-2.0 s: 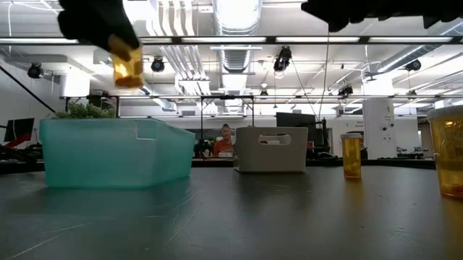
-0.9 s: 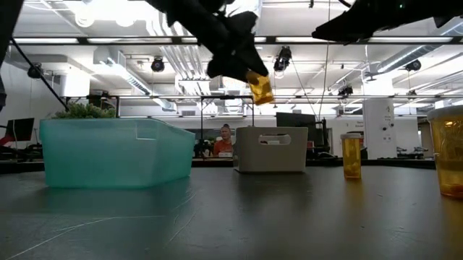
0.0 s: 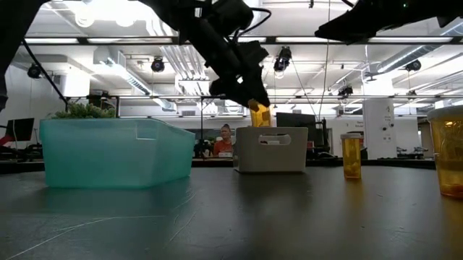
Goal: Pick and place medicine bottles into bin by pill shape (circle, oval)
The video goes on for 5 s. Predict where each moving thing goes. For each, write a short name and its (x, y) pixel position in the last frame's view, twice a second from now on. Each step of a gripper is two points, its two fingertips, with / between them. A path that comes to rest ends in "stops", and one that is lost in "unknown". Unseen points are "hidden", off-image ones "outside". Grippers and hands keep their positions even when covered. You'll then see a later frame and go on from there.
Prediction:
amber pill bottle: (260, 114) (260, 135) (260, 143) (260, 148) stops
left gripper: (256, 110)/(268, 105) (253, 133)/(265, 130) (248, 138)/(265, 135) (247, 111)/(263, 104) (238, 45)/(246, 37) (208, 17)/(214, 12) (193, 24)/(200, 18) (188, 19)/(194, 13) (183, 11)/(190, 6) stops
right gripper: (314, 35)/(319, 29) (314, 36)/(319, 30) (314, 36)/(319, 30) (314, 36)/(319, 30) (314, 39)/(318, 30) (314, 50)/(316, 34) (314, 56)/(314, 35) (336, 71)/(331, 54) (365, 89)/(352, 79) (363, 116)/(355, 109) (354, 144)/(353, 141)

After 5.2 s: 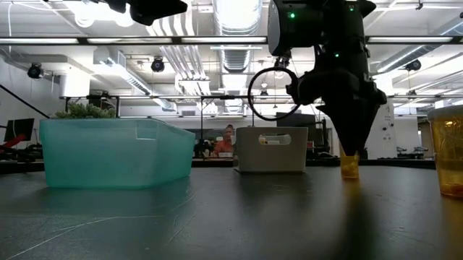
slim amber pill bottle with white cap: (349, 156) (321, 128) (260, 87) (216, 81) (190, 92) (181, 112) (178, 126) hidden hidden hidden hidden
left gripper: (181, 12)/(187, 6) (178, 18)/(186, 12) (165, 33)/(173, 27) (150, 41)/(158, 36) (139, 44)/(147, 40) (134, 44)/(142, 40) (133, 43)/(141, 38) (134, 39)/(142, 34) (136, 34)/(144, 29) (139, 27)/(147, 23) (143, 17)/(150, 13)
right gripper: (350, 156)/(352, 153) (322, 128)/(324, 124) (263, 89)/(264, 83) (218, 84)/(217, 78) (191, 97)/(190, 91) (182, 119)/(183, 115) (179, 132)/(182, 128) (183, 129)/(183, 124) (190, 118)/(183, 113) (205, 93)/(203, 87) (242, 85)/(240, 80)

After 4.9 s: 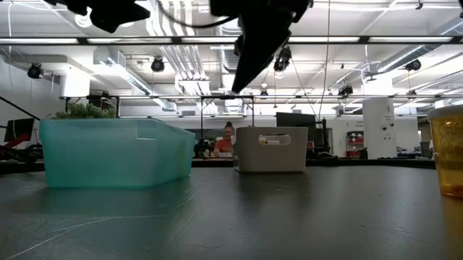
left gripper: (143, 19)/(150, 14) (143, 12)/(150, 8) (143, 6)/(150, 1) outside outside outside outside outside outside outside outside
right gripper: (236, 93)/(233, 89) (268, 51)/(268, 46) (300, 8)/(304, 3) (334, 6)/(339, 2) outside outside outside outside outside outside outside

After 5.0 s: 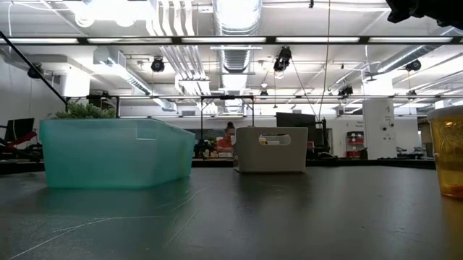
wide amber pill bottle: hidden hidden hidden (48, 3) (193, 15) (244, 60) (250, 79) (256, 99) (261, 115) (258, 119) (256, 123)
left gripper: outside outside outside outside outside (233, 69)/(246, 52) (240, 87)/(252, 75) (246, 105)/(257, 97) (251, 120)/(262, 115) (249, 123)/(260, 118) (246, 127)/(258, 121)

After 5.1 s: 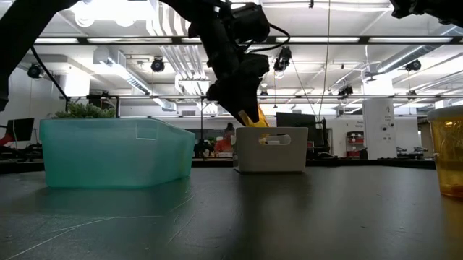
wide amber pill bottle: (255, 123) (257, 131) (258, 139) (258, 143) stops
left gripper: (246, 127)/(258, 122) (246, 127)/(258, 122) (246, 128)/(259, 121) outside outside outside outside outside outside outside (179, 6)/(185, 3)

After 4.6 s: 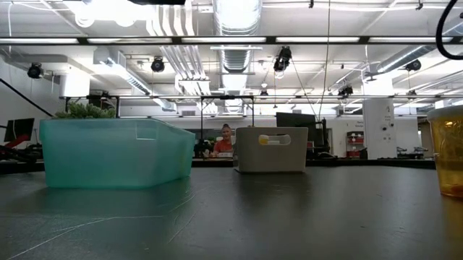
clear bottle with green cap: hidden hidden hidden hidden hidden hidden hidden hidden (327, 28) (251, 45) (199, 70)
left gripper: outside (179, 6)/(185, 3) (179, 7)/(185, 3) (179, 7)/(185, 4) (179, 7)/(185, 4) (179, 7)/(185, 3) (179, 6)/(186, 3) (176, 6)/(183, 3) (156, 8)/(163, 4) (147, 10)/(154, 5) outside
right gripper: outside outside outside outside outside outside outside outside (323, 13)/(343, 17) (247, 29)/(267, 33) (197, 53)/(215, 58)

